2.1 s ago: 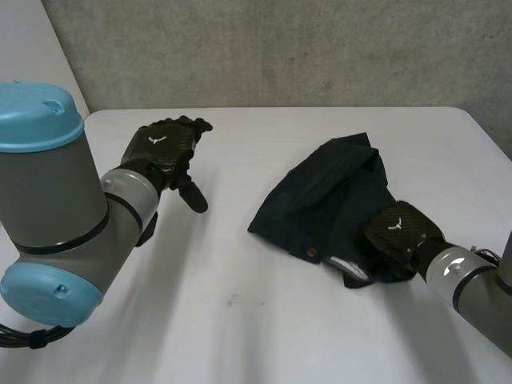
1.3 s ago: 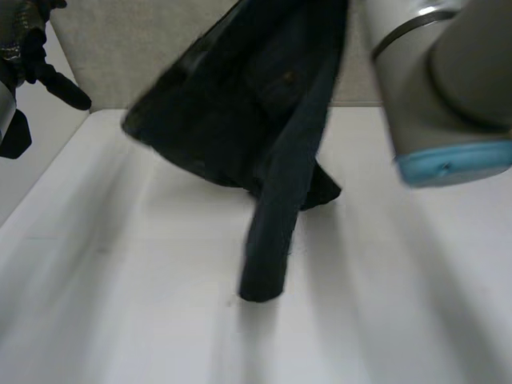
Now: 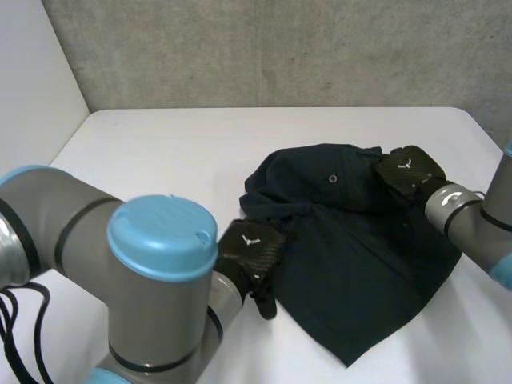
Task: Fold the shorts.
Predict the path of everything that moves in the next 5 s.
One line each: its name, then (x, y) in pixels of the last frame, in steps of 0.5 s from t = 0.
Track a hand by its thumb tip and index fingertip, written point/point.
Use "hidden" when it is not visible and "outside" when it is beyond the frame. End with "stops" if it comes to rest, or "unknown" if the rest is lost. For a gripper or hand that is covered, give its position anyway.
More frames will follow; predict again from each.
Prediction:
dark green shorts: (356, 238) (354, 237) (354, 238) (354, 238) (350, 238) (347, 238) (345, 238) (344, 238) (319, 223) (288, 204) (260, 100)
left black-gloved robot hand: (270, 314)/(293, 235) (281, 335)/(306, 254) (285, 337)/(310, 255) (282, 334)/(307, 251) (280, 335)/(301, 254) (292, 345)/(316, 264) (327, 367)/(361, 285) (334, 362)/(365, 304) (260, 288)/(281, 252) (166, 198)/(177, 182) outside
right black-gloved robot hand: (394, 200)/(376, 172) (419, 184)/(397, 140) (453, 206)/(423, 157) (475, 234)/(444, 198) (451, 217)/(425, 190) (431, 209)/(409, 187) (419, 215)/(400, 191) (416, 219)/(398, 194) (414, 220)/(398, 197) (412, 220)/(398, 200) outside

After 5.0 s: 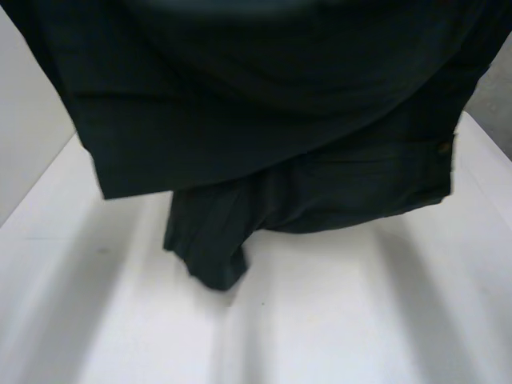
dark green shorts: (260, 100) (270, 210) (264, 234) (262, 234) (262, 234) (266, 242) (273, 255) (280, 268) (274, 232) (271, 219) (278, 221)
left black-gloved robot hand: outside (130, 114)/(143, 104) (155, 111)/(155, 53) (151, 233)/(168, 171) (159, 323)/(180, 259) (157, 350)/(177, 291) (145, 345)/(164, 300) (132, 340)/(152, 308) (160, 220)/(173, 183) (177, 221)/(194, 170) (170, 235)/(189, 174)
right black-gloved robot hand: outside (382, 133)/(368, 120) (364, 136)/(352, 81) (375, 249)/(352, 188) (376, 279)/(349, 237) (390, 281)/(365, 250) (417, 282)/(393, 256) (444, 284)/(422, 262) (381, 209)/(363, 177) (361, 229)/(340, 173) (358, 244)/(336, 189)

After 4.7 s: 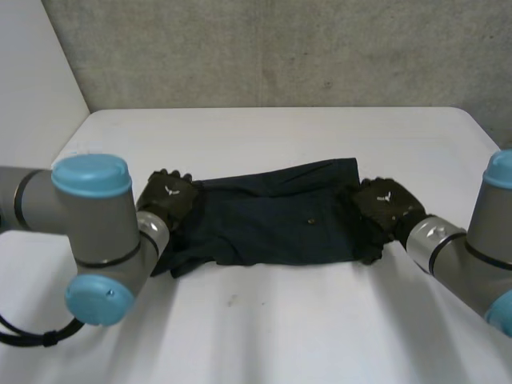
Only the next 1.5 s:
dark green shorts: (270, 219) (283, 223) (295, 227) (279, 237)
left black-gloved robot hand: (179, 244)/(198, 189) (165, 229)/(183, 165) (150, 213)/(168, 141) (153, 186)/(166, 107)
right black-gloved robot hand: (366, 260)/(344, 195) (352, 233)/(331, 185) (338, 207)/(317, 174) (289, 220)/(252, 173)

